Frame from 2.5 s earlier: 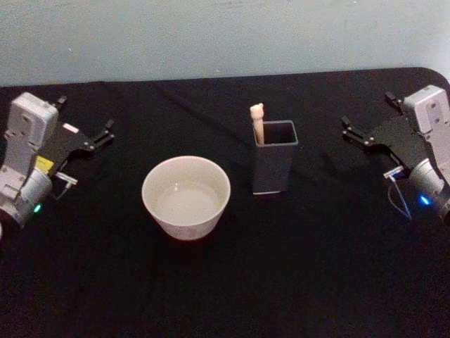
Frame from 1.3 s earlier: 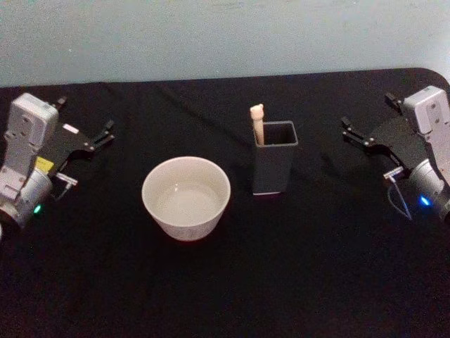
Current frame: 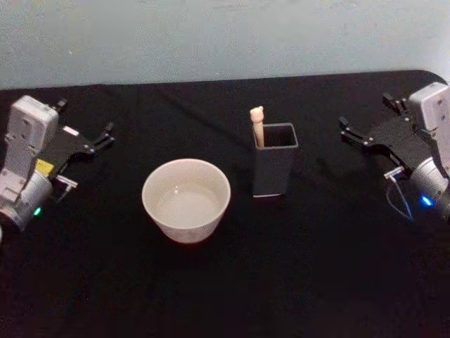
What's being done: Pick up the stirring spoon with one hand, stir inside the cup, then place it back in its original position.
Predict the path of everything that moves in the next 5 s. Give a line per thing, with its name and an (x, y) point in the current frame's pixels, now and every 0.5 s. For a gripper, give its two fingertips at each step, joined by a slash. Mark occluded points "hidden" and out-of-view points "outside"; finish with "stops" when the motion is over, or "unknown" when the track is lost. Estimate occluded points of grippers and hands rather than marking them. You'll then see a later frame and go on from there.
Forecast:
robot's right gripper: (344, 116)/(385, 93) (319, 112)/(358, 89) (287, 122)/(321, 95) (265, 135)/(296, 108) (252, 125)/(283, 99) (243, 124)/(273, 97) (240, 128)/(269, 102) (240, 128)/(268, 102) (247, 121)/(262, 108) (253, 117)/(259, 112) (253, 117)/(259, 112)

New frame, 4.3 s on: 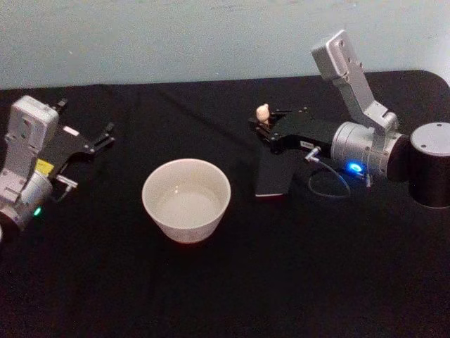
spoon with bear-shaped handle: (263, 140) (263, 140) (264, 126) (266, 111) (272, 83) (273, 61) (245, 76) (212, 103) (198, 136) (191, 161) (186, 176)
robot's right gripper: (252, 118)/(259, 111) (253, 117)/(259, 112) (253, 111)/(259, 106) (258, 83)/(265, 78) (270, 48)/(277, 43) (271, 22)/(279, 16) (227, 48)/(234, 42) (201, 75)/(208, 68) (188, 108)/(193, 100) (179, 139)/(184, 130) (174, 151)/(180, 143)

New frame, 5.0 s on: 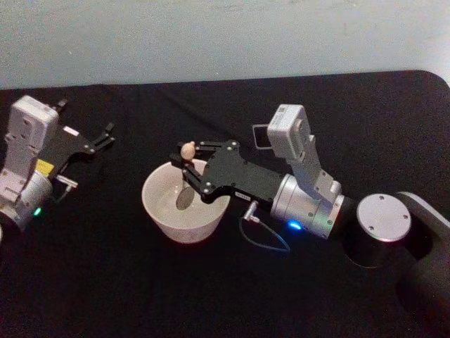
spoon with bear-shaped handle: (186, 176) (188, 172) (202, 168) (196, 175) (189, 182) (182, 184) (187, 173) (200, 172) (205, 183) (198, 184) (188, 177)
robot's right gripper: (174, 151)/(180, 143) (178, 146)/(183, 139) (192, 145)/(198, 138) (197, 158)/(202, 151) (185, 173)/(191, 165) (168, 161)/(174, 153) (174, 150)/(180, 142) (190, 145)/(196, 138) (199, 156)/(205, 149) (183, 171)/(188, 163) (168, 156)/(174, 148)

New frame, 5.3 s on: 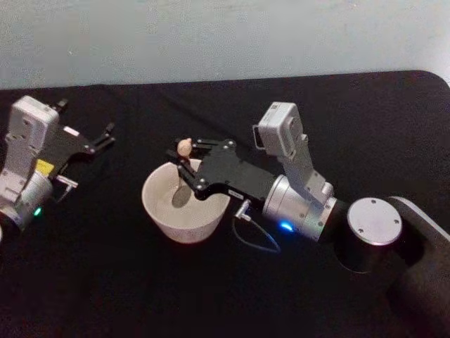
spoon with bear-shaped handle: (182, 173) (193, 168) (205, 173) (195, 183) (190, 185) (190, 176) (190, 166) (197, 146) (213, 111) (247, 81) (280, 86)
robot's right gripper: (172, 147)/(177, 139) (182, 144)/(188, 137) (195, 149)/(201, 142) (188, 166)/(194, 158) (170, 164)/(176, 156) (172, 147)/(178, 140) (180, 140)/(186, 133) (184, 119)/(191, 112) (207, 80)/(215, 73) (245, 50)/(253, 43) (281, 54)/(290, 49)

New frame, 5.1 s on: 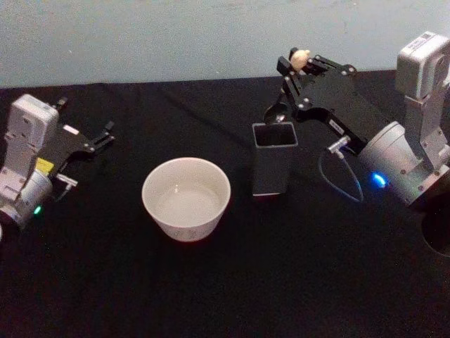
spoon with bear-shaped handle: (286, 87) (285, 97) (279, 115) (275, 134) (274, 141) (272, 142) (270, 140) stops
robot's right gripper: (284, 57)/(293, 51) (284, 66)/(292, 61) (275, 87)/(283, 82) (270, 109)/(277, 104) (268, 117)/(276, 112) (268, 118)/(275, 114) (259, 122)/(281, 108) (251, 128)/(290, 104) (267, 90)/(310, 69) (311, 80)/(357, 66) (306, 113)/(348, 100)

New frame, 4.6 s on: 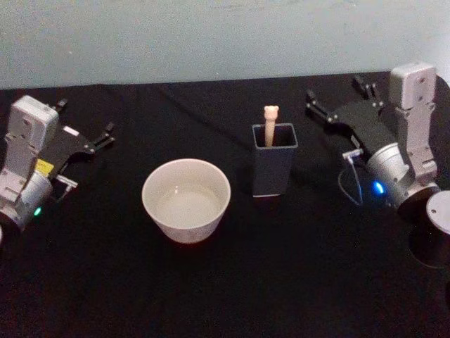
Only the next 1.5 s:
robot's right gripper: (311, 93)/(355, 79) (306, 113)/(348, 99) stops

